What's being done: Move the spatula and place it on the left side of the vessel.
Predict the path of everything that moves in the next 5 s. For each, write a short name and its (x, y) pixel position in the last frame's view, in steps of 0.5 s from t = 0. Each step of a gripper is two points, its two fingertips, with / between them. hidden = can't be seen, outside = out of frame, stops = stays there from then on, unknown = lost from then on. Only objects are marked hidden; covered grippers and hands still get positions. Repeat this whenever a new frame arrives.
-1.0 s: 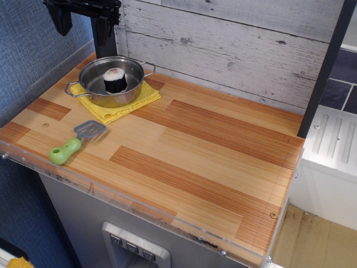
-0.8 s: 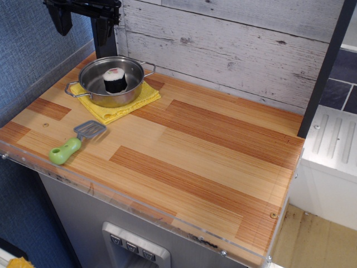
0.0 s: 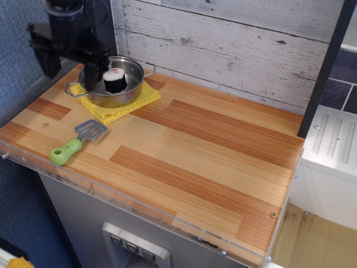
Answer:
grey spatula with green handle: (78, 141) (77, 141) (77, 141) (75, 141) (74, 141) (113, 129) (159, 125) (214, 131) (232, 131) (239, 131) (242, 133)
black robot gripper: (52, 77)/(90, 91) (50, 115)/(87, 129) (55, 145)/(88, 161) (60, 147)/(75, 156) (59, 147)/(74, 155) (98, 136)/(115, 144) (146, 133)/(163, 140) (202, 139)/(219, 146) (220, 138)/(238, 146) (226, 139)/(245, 147) (218, 135)/(252, 148)

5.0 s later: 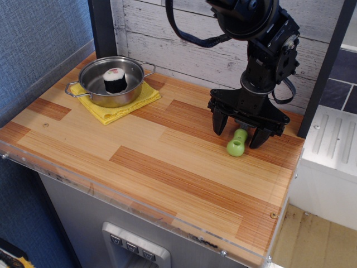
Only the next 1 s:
black robot gripper: (218, 135)/(252, 148) (214, 131)/(253, 144) (205, 111)/(249, 123)

